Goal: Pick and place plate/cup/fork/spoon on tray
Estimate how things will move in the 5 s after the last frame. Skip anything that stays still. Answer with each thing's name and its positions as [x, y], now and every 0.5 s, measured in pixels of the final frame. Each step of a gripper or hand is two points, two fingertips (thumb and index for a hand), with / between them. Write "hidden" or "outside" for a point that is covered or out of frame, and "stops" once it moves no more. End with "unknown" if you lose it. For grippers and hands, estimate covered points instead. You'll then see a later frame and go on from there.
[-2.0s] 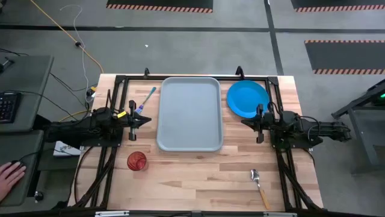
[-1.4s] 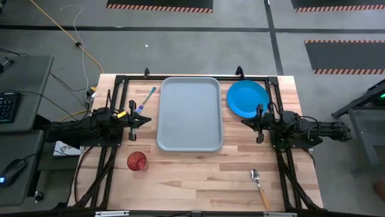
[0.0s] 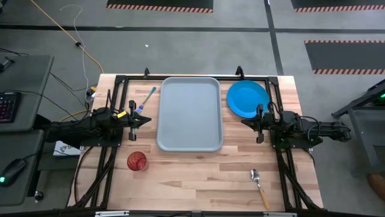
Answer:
robot's left gripper: [152, 119]/[152, 119] [152, 119]/[152, 119] [152, 119]/[152, 119] [152, 119]/[152, 119] [152, 119]/[152, 119] [148, 117]/[148, 117] [151, 104]/[152, 106] [145, 93]/[151, 98] [142, 96]/[148, 99] stops

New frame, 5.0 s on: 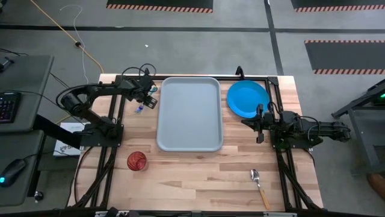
iridescent fork with teal handle: [146, 101] [147, 101] [146, 92] [168, 85] [190, 89] [190, 88] [189, 89] stops
hand on the left: outside outside outside outside [170, 214]/[172, 206] [164, 212]/[170, 203] [159, 212]/[165, 203] stops
robot's left gripper: [143, 98]/[148, 101] [147, 100]/[147, 101] [145, 91]/[146, 91] [170, 83]/[170, 83] [192, 88]/[192, 88] [190, 88]/[190, 88] [189, 88]/[189, 88] [188, 91]/[188, 91] [187, 90]/[188, 92] [187, 89]/[188, 93] [186, 83]/[187, 91]

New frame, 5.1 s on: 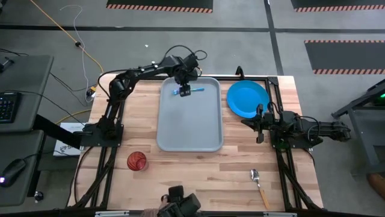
blue plate: [248, 99] [248, 99] [248, 99] [248, 99] [248, 99] [248, 99] [248, 99] [249, 98] [233, 101] [205, 114] [192, 120]
robot's left gripper: [185, 82]/[187, 89] [193, 84]/[196, 91] [175, 82]/[177, 90] [167, 82]/[169, 91] stops
robot's right gripper: [241, 121]/[241, 121] [241, 121]/[241, 121] [241, 121]/[241, 121] [246, 112]/[246, 112] [250, 110]/[250, 110] [233, 108]/[236, 105] [234, 117]/[239, 112] [239, 112]/[243, 108] [235, 110]/[236, 110] [202, 131]/[202, 131] [193, 133]/[193, 133]

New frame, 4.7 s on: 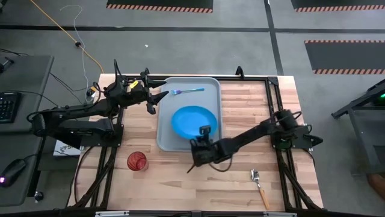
blue plate: [194, 122] [190, 119] stops
spoon with wooden handle: [260, 189] [260, 189] [260, 189] [260, 189] [260, 189] [260, 189] [260, 189] [260, 189] [256, 185] [239, 168] [222, 151]
robot's right gripper: [196, 136]/[196, 136] [192, 132]/[192, 132] [189, 132]/[189, 132] [191, 137]/[190, 130] [211, 139]/[211, 131] [250, 171]/[257, 166] [254, 184]/[262, 181] [254, 188]/[261, 185] [259, 186]/[261, 185] [254, 181]/[254, 181] [226, 156]/[226, 156]

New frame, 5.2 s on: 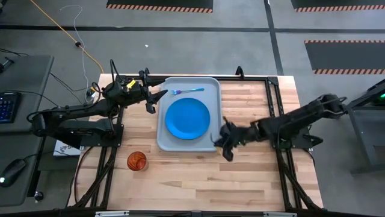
spoon with wooden handle: [215, 144] [205, 107] [201, 94] [199, 95] [199, 96] stops
robot's left gripper: [166, 80]/[168, 89] [165, 84]/[166, 93] [160, 94]/[159, 103] stops
robot's right gripper: [214, 144]/[214, 144] [204, 99]/[204, 99] [200, 89]/[200, 89] [197, 94]/[197, 93] [195, 94]/[195, 94] [194, 95]/[194, 95] [194, 96]/[195, 93] [198, 88]/[198, 87] [216, 93]/[216, 93] [216, 98]/[216, 98] [215, 97]/[215, 97]

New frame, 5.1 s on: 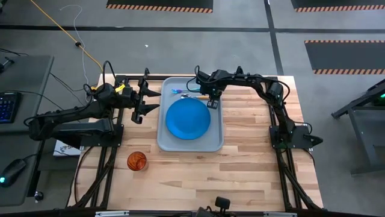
robot's left gripper: [162, 95]/[160, 104] [162, 95]/[160, 104] [162, 95]/[160, 104] [162, 95]/[160, 104] [162, 95]/[160, 104] [162, 95]/[160, 104] [162, 96]/[161, 105] [166, 96]/[165, 105] [177, 99]/[176, 109] [151, 133]/[149, 145] [142, 141]/[140, 152]
robot's right gripper: [214, 98]/[214, 98] [209, 97]/[209, 97] [204, 97]/[204, 97] [215, 98]/[215, 98] [208, 97]/[208, 97] [213, 97]/[213, 97] [209, 92]/[209, 92] [213, 97]/[213, 97] [215, 100]/[215, 100] stops

